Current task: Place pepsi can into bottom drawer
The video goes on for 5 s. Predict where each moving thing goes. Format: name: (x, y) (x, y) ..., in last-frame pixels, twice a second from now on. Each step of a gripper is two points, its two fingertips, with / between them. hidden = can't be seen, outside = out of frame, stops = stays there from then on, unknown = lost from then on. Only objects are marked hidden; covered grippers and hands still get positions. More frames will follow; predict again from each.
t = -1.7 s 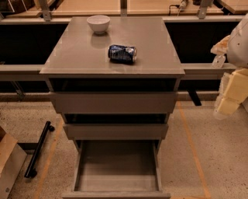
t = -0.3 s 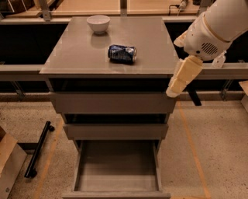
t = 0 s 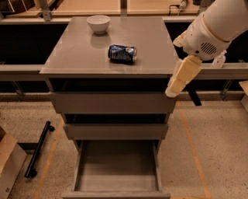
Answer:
robot gripper with yellow fingers: (169, 95)/(174, 43) (155, 90)/(161, 40) (144, 83)/(153, 38) (134, 73)/(147, 34) (131, 72)/(145, 35) (128, 74)/(142, 38) (125, 71)/(139, 39) (122, 68)/(136, 40) (117, 66)/(129, 43) (116, 64)/(125, 45) (116, 63)/(123, 46)

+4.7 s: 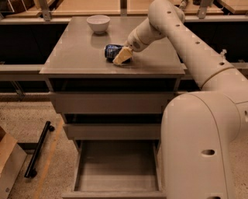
blue pepsi can: (119, 53) (118, 53) (118, 53) (118, 53) (118, 53) (118, 53) (119, 53) (120, 53) (122, 53) (126, 57) (132, 65)
robot gripper with yellow fingers: (115, 63)/(124, 45) (116, 62)/(123, 46) (116, 62)/(122, 47) (116, 61)/(121, 47) (116, 61)/(121, 47) (116, 61)/(121, 47) (118, 61)/(123, 47) (119, 61)/(124, 47) (122, 61)/(127, 47) (126, 65)/(131, 50) (132, 75)/(137, 58)

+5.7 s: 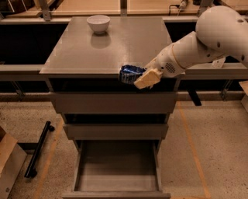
blue pepsi can: (137, 77) (136, 92) (138, 112) (138, 117) (138, 122) (135, 131) (133, 137) (134, 141) (138, 148) (137, 149) (136, 151)
robot gripper with yellow fingers: (137, 86)/(141, 68) (137, 101)/(141, 84) (138, 120)/(142, 105) (138, 125)/(142, 110) (138, 129)/(141, 115) (135, 137)/(139, 125) (134, 144)/(138, 133) (135, 147)/(139, 136) (138, 155)/(142, 144) (137, 156)/(141, 145) (136, 157)/(141, 147)

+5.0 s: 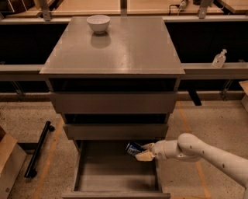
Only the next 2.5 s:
blue pepsi can: (136, 151) (135, 157) (134, 164) (133, 169) (132, 176) (131, 183)
robot gripper with yellow fingers: (136, 157)/(141, 147) (135, 163)/(139, 154) (133, 168)/(138, 161) (132, 173)/(137, 167) (132, 177)/(139, 168) (131, 179)/(141, 169)

